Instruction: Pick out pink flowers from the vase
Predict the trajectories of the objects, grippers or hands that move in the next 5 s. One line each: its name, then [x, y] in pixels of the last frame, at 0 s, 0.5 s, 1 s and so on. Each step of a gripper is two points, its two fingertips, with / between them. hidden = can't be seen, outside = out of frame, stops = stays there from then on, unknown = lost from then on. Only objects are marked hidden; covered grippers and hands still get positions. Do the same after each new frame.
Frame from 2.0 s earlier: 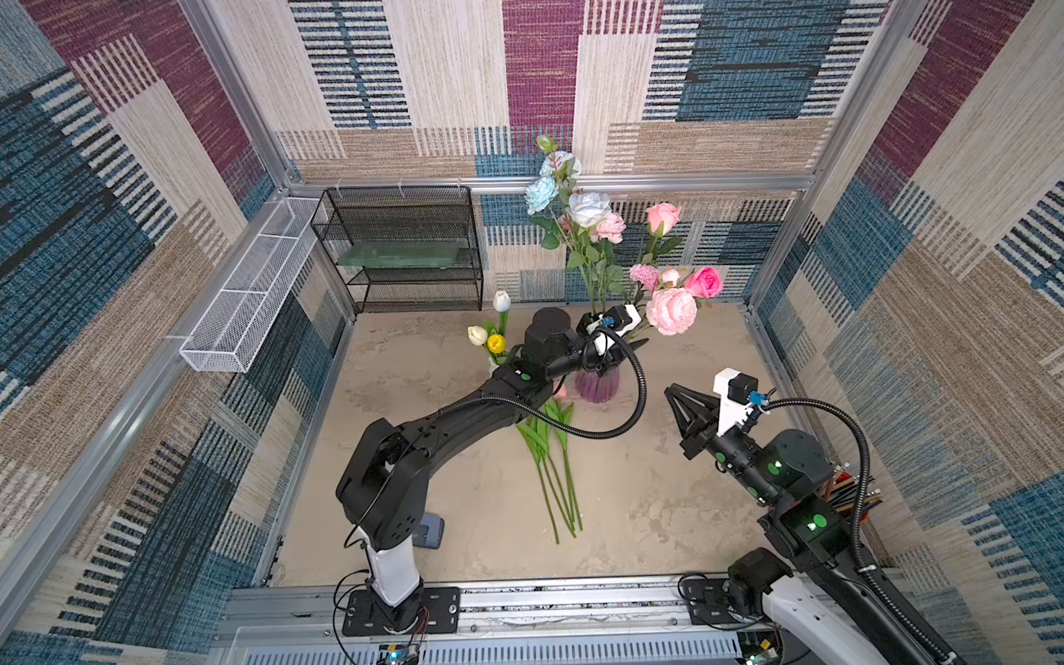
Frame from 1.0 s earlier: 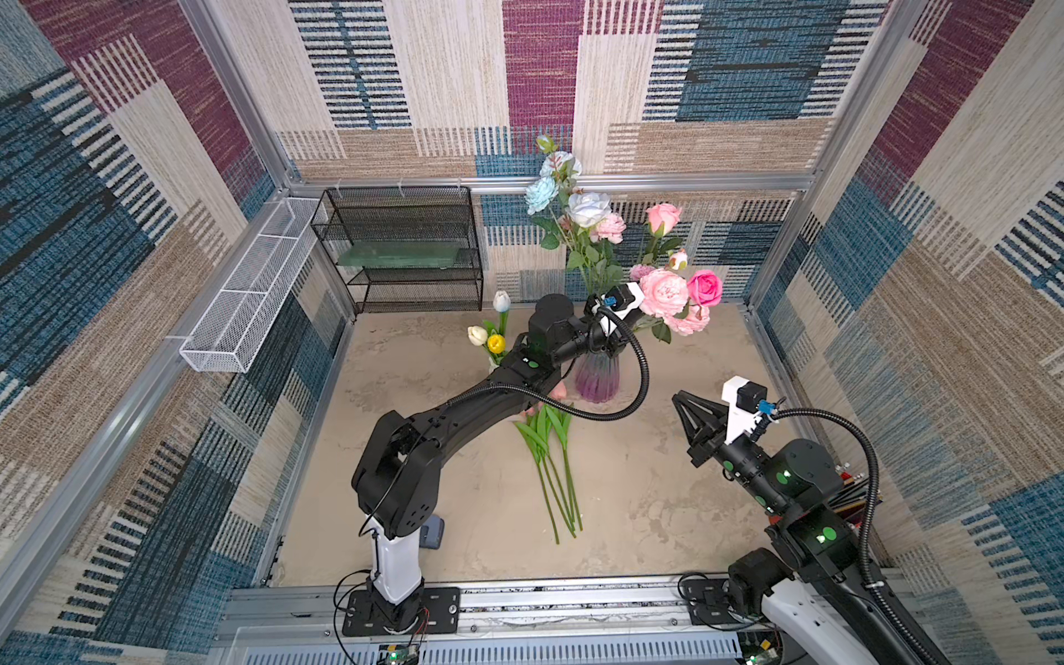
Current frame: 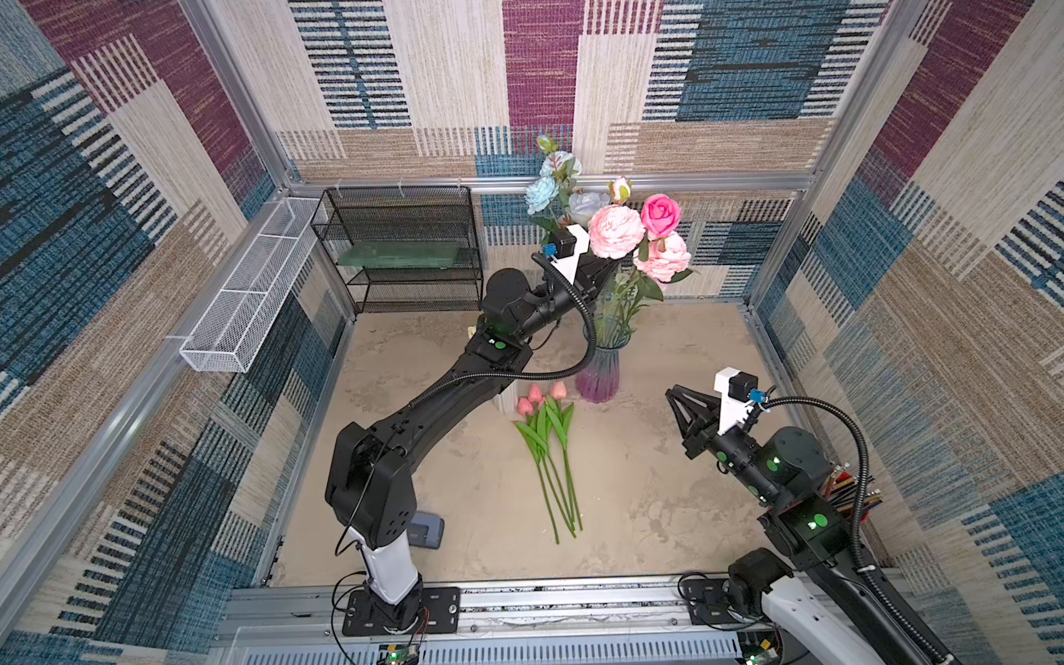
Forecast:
pale pink peony stem: [633, 261] [628, 254] [625, 256] [621, 260] [604, 253] [582, 223] [536, 223] [488, 270] [478, 302] [479, 314] [490, 311]
hot pink rose: [637, 264] [633, 263] [630, 268] [633, 268] [640, 276] [645, 290] stops
robot's left gripper: [619, 254]/[620, 255] [614, 252]/[615, 253] [614, 257]/[615, 258] [613, 266]/[613, 266] [603, 263]/[604, 264] [572, 225]/[572, 226] [525, 222]/[526, 222] [477, 270]/[478, 270] [474, 298]/[474, 298] [471, 309]/[471, 309] [469, 309]/[469, 309]
robot's right gripper: [667, 391]/[673, 388] [649, 352]/[662, 347] [617, 315]/[630, 310] [616, 300]/[623, 299] [623, 290]/[631, 290] [633, 290]/[651, 285] [642, 331]/[662, 318] [557, 392]/[575, 364] [524, 390]/[537, 373] [522, 395]/[532, 383] [530, 408]/[535, 402]

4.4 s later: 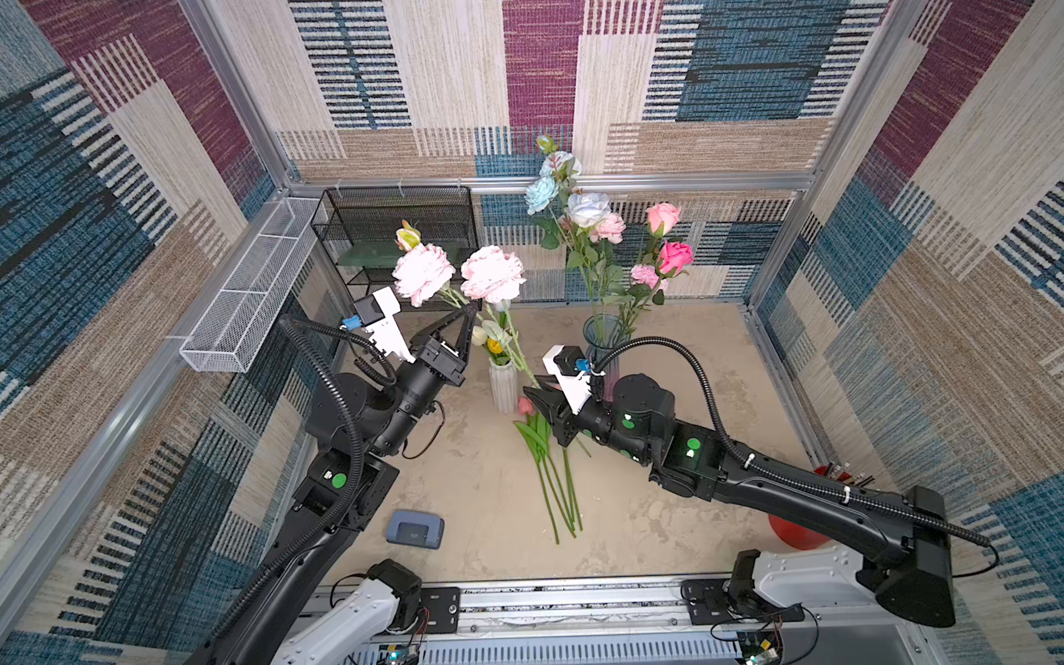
pale pink peony stem: [477, 314] [488, 311] [500, 308] [543, 347] [579, 392] [574, 386] [568, 385] [566, 394] stops
robot's left gripper: [471, 308]/[472, 308] [469, 309]/[469, 309] [469, 312]/[472, 312] [469, 360]/[482, 360] [481, 443]/[497, 446] [468, 473]/[485, 481] [465, 478]/[482, 490] [465, 480]/[480, 492] [459, 478]/[475, 490] [453, 476]/[470, 487] [451, 474]/[467, 484]
robot's right gripper: [524, 390]/[533, 380] [529, 410]/[537, 400] [537, 404]/[538, 402] [574, 435]/[576, 433] [606, 483]/[608, 482] [594, 452]/[596, 452] [577, 433]/[579, 433] [576, 440]/[581, 440] [566, 446]/[578, 444] [565, 417]/[580, 413] [608, 419]/[613, 418]

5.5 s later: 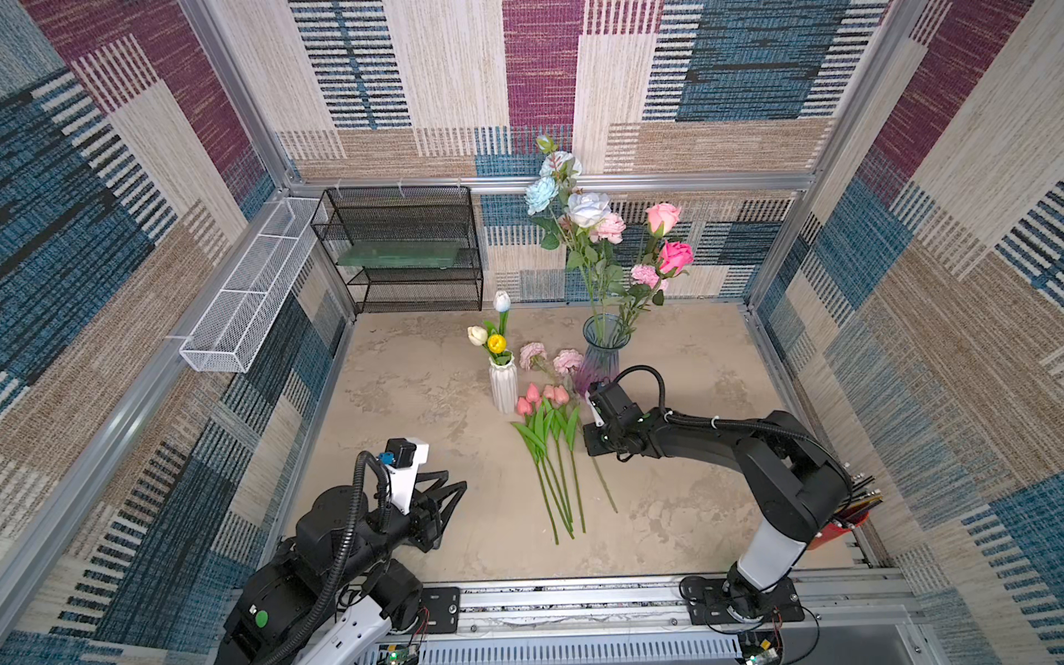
hot pink rose: [648, 294] [648, 294] [648, 294] [648, 294] [648, 294] [650, 284] [657, 249] [635, 282] [616, 313] [605, 338] [605, 340]
robot's left gripper: [449, 474]/[465, 484] [449, 474]/[465, 484] [487, 450]/[503, 459] [491, 457]/[507, 470] [482, 464]/[498, 478] [482, 462]/[498, 477] [469, 444]/[491, 463] [484, 415]/[507, 441] [515, 415]/[532, 444] [530, 425]/[543, 451] [540, 442]/[541, 443]
robot's right gripper: [588, 440]/[592, 439] [584, 428]/[593, 426] [633, 374]/[641, 372] [626, 335]/[640, 327] [627, 321]/[639, 316] [622, 312]/[625, 311] [631, 270]/[634, 268] [622, 270]/[625, 266] [575, 356]/[577, 351] [574, 381]/[575, 376] [570, 387]/[571, 382]

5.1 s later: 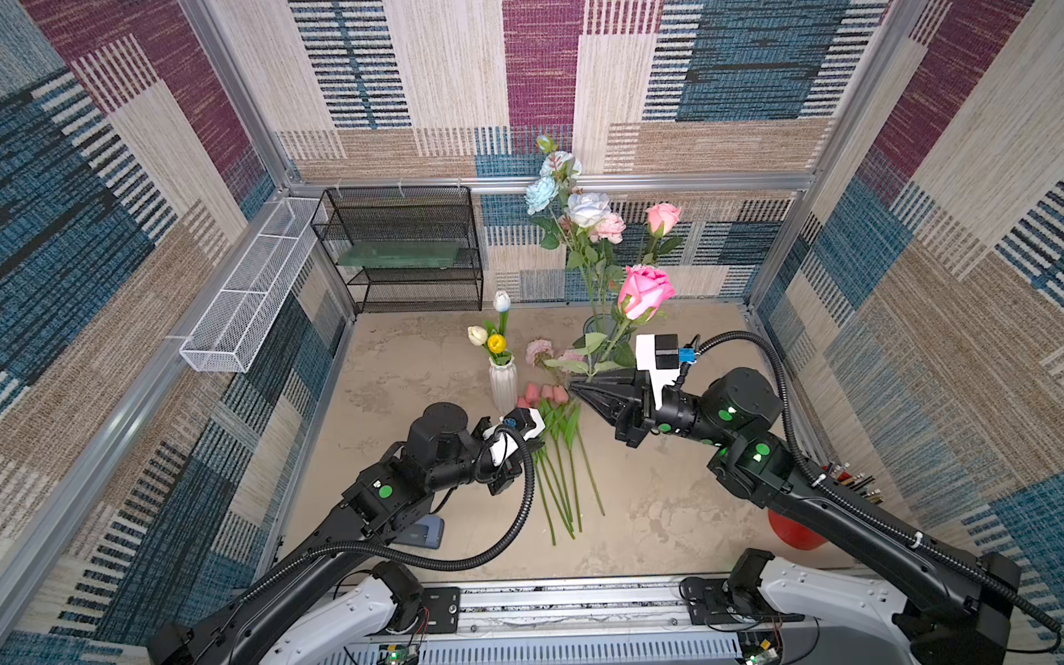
hot pink rose: [605, 341] [549, 320] [516, 313] [484, 306] [520, 333] [555, 361] [576, 377] [567, 384] stops
robot's left gripper: [541, 441]/[541, 443] [538, 443]/[539, 444] [541, 438]/[542, 439] [538, 440]/[539, 441] [522, 436]/[539, 460] [485, 457]/[505, 483] [468, 469]/[489, 495] [470, 470]/[492, 496] [471, 470]/[492, 497] [474, 469]/[496, 495] [480, 470]/[501, 493]
robot's right gripper: [570, 386]/[571, 382] [568, 402]/[574, 378] [537, 439]/[541, 420] [522, 424]/[524, 420] [538, 418]/[539, 416] [591, 457]/[592, 456] [598, 449]/[599, 448] [579, 442]/[580, 442] [571, 445]/[581, 444] [604, 388]/[612, 386] [665, 333]/[672, 333]

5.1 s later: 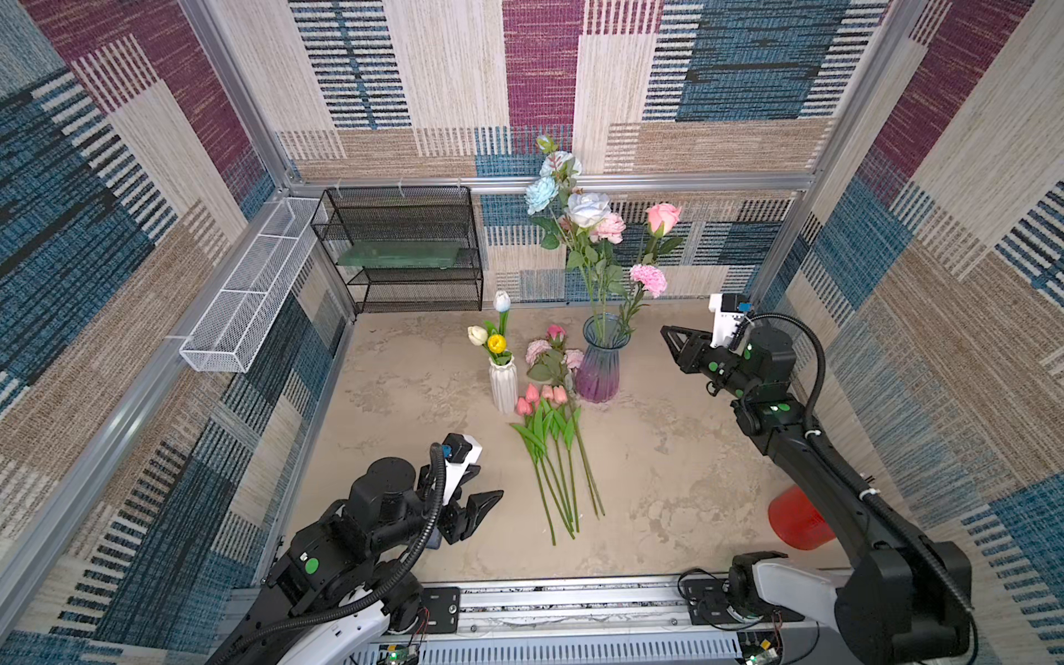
pink carnation: [632, 308] [631, 307] [631, 307] [638, 299] [648, 278] [655, 273] [605, 349] [601, 355] [598, 361] [587, 356] [575, 347]
robot's left gripper: [481, 470]/[502, 493] [490, 473]/[509, 493] [489, 473]/[508, 493] [488, 473]/[507, 494] [486, 472]/[505, 494] [498, 431]/[519, 456] [527, 414]/[545, 443] [547, 421]/[559, 447] [558, 436]/[558, 437] stops
robot's right gripper: [661, 329]/[669, 329] [634, 317]/[647, 314] [630, 302]/[639, 300] [635, 299]/[638, 298] [647, 274]/[648, 274] [649, 272]/[650, 271] [604, 350]/[605, 348] [596, 366]/[597, 365] [596, 366]/[597, 365] [593, 396]/[600, 376] [565, 445]/[572, 420]

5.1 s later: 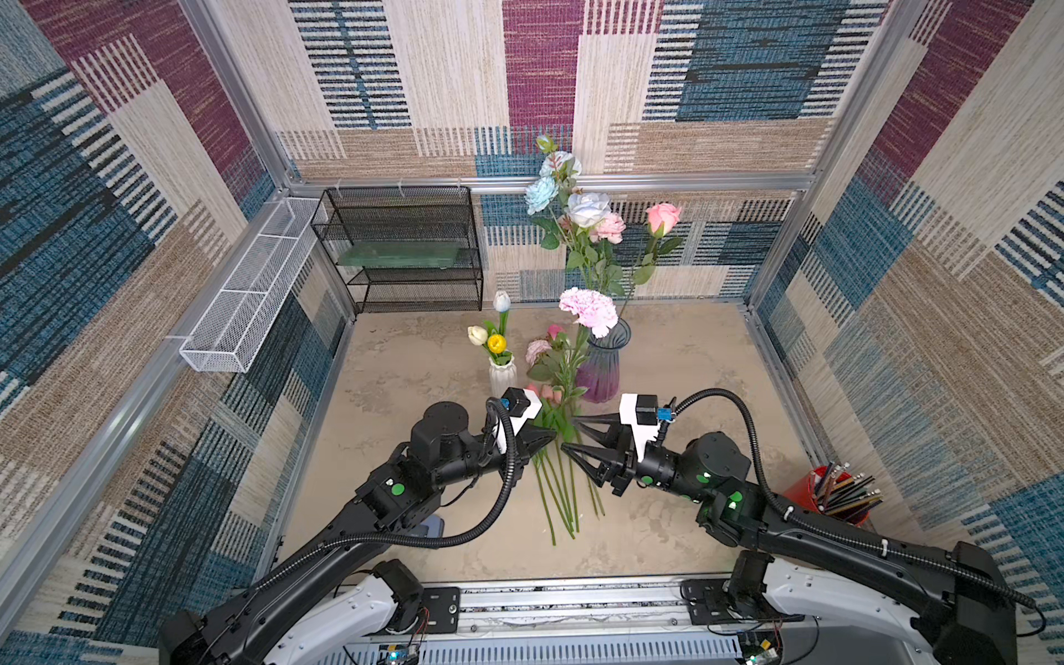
pink carnation: [574, 346] [566, 340] [565, 334] [568, 332] [575, 330] [565, 349] [564, 371] [569, 380] stops
robot's left gripper: [555, 434]/[555, 434] [555, 431]/[555, 431] [555, 430]/[556, 431] [553, 425]/[557, 432] [531, 442]/[540, 458] [494, 473]/[505, 491] [491, 476]/[502, 494] [492, 476]/[503, 494] [492, 477]/[503, 495] [495, 470]/[507, 487] [495, 471]/[508, 488]
robot's right gripper: [563, 444]/[571, 420] [552, 413]/[559, 399] [548, 410]/[548, 409] [553, 403]/[554, 402] [570, 396]/[571, 395] [567, 402]/[568, 402] [569, 412]/[570, 412] [568, 419]/[574, 419] [570, 397]/[582, 397] [634, 345]/[644, 346] [639, 306]/[653, 309]

